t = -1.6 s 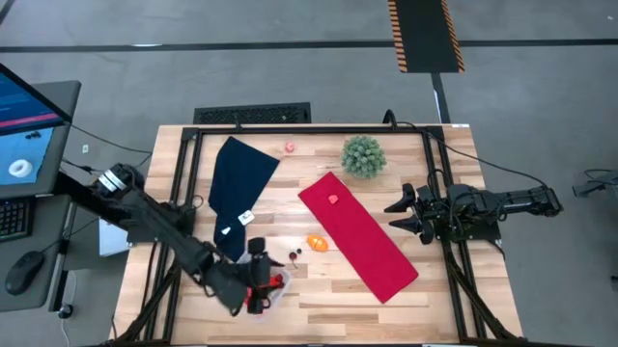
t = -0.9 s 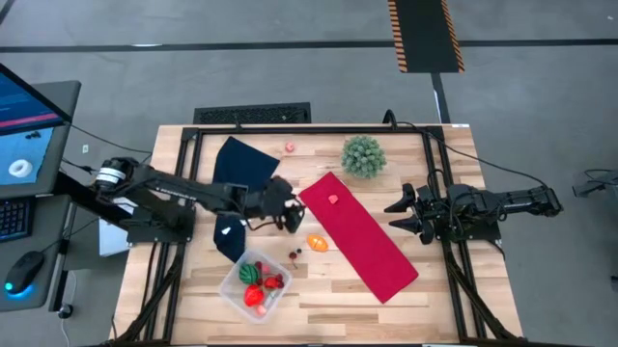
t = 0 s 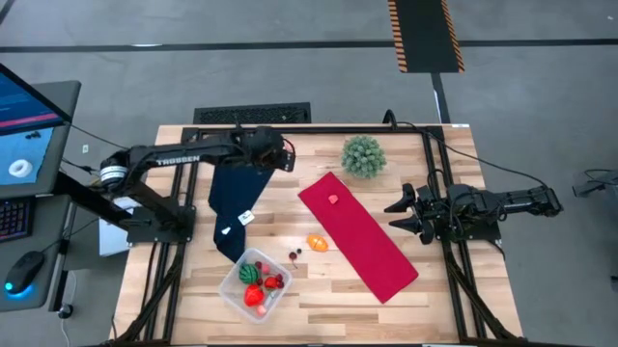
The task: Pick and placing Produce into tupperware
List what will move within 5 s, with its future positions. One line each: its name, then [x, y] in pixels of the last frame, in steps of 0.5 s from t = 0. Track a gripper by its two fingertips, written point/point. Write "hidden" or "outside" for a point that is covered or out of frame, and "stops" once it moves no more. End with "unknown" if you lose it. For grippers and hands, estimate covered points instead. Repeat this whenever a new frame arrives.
robot's left gripper: [275, 154]/[287, 157] [283, 146]/[295, 149] [284, 147]/[295, 151] [282, 141]/[299, 147] [286, 140]/[303, 144] [289, 143]/[305, 147] [298, 136]/[316, 140] [304, 149]/[322, 147] [297, 167]/[312, 155] [293, 169]/[308, 157] [288, 155]/[302, 144]

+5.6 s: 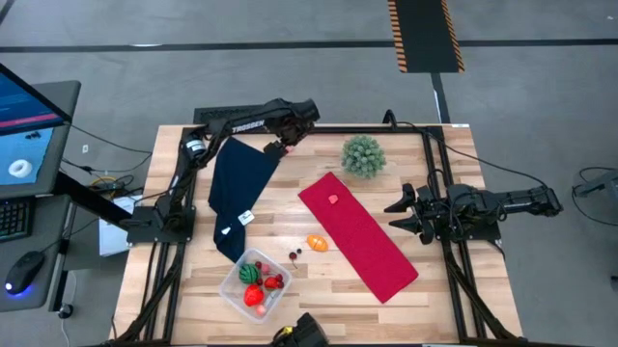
robot's left gripper: [287, 151]/[298, 142] [287, 151]/[299, 144] [292, 144]/[304, 137] [284, 148]/[294, 143] [286, 152]/[295, 147] [284, 149]/[293, 144] [285, 151]/[293, 146] [286, 150]/[291, 147] [289, 148]/[293, 146] [287, 158]/[291, 156] [299, 188]/[304, 184]

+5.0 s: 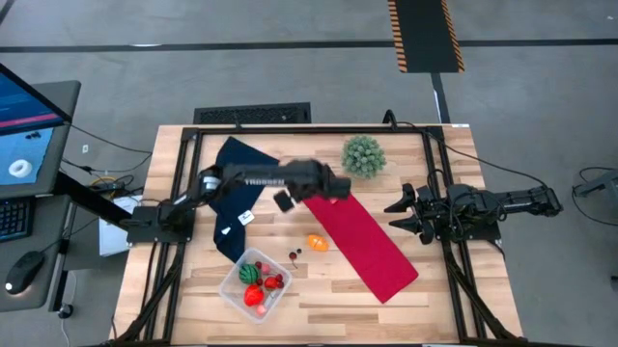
robot's left gripper: [299, 188]/[304, 184] [302, 218]/[308, 215] [291, 252]/[297, 251] [275, 267]/[281, 267] [262, 279]/[269, 280] [255, 283]/[264, 284] [260, 276]/[272, 279] [294, 280]/[304, 287] [358, 252]/[368, 265] [399, 212]/[404, 229] [380, 215]/[378, 232]

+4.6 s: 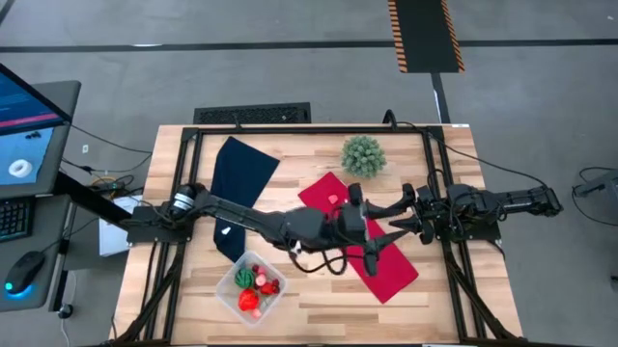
robot's left gripper: [402, 209]/[407, 226] [365, 213]/[363, 230] [317, 196]/[318, 208] [284, 190]/[284, 203] [257, 189]/[258, 202] [257, 183]/[260, 195] [261, 192]/[264, 203] [263, 202]/[265, 214] [260, 208]/[261, 218] [251, 212]/[251, 223] [250, 212]/[251, 223]
robot's right gripper: [389, 223]/[385, 211] [389, 223]/[385, 211] [389, 223]/[385, 211] [389, 223]/[385, 211] [389, 223]/[385, 211] [389, 223]/[385, 211] [389, 223]/[385, 211] [389, 223]/[385, 211] [389, 223]/[385, 211] [389, 223]/[385, 211] [394, 210]/[388, 199]

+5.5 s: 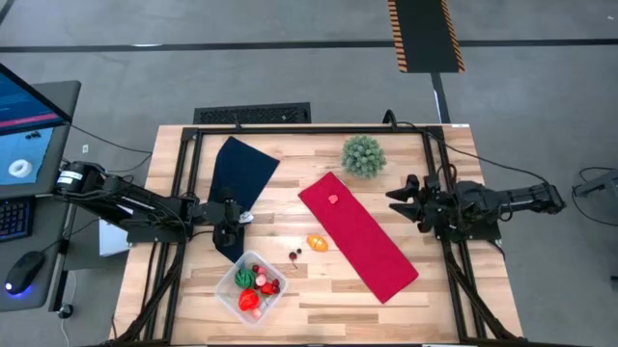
robot's right gripper: [391, 205]/[387, 194] [367, 216]/[367, 203] [346, 231]/[348, 218] [340, 244]/[342, 230] [336, 249]/[339, 235] [336, 246]/[340, 233] [328, 242]/[333, 230] [323, 246]/[327, 233] [316, 254]/[320, 240] [314, 255]/[317, 242] [314, 254]/[317, 244]

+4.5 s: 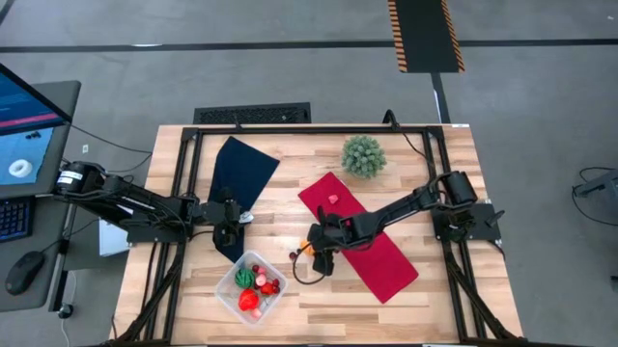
orange toy fruit: [309, 248] [307, 247] [305, 246] [301, 260] [298, 262] [298, 262] [298, 262] [296, 263] [293, 263] [290, 263] [288, 260]
dark red cherry: [293, 256] [293, 256] [293, 256] [283, 266] [285, 265] [285, 265] [285, 265] [283, 266] stops
small dark blueberry: [299, 251] [299, 251] [297, 253] hidden [304, 290] [300, 281] [302, 283] hidden hidden hidden hidden
robot's right gripper: [314, 255]/[317, 242] [314, 254]/[317, 244] [315, 253]/[317, 245] [312, 260]/[314, 252] [307, 269]/[304, 249] [302, 266]/[297, 246] [301, 267]/[296, 247] [299, 271]/[295, 252] [294, 271]/[290, 252] [290, 270]/[289, 252] [290, 265]/[290, 252]

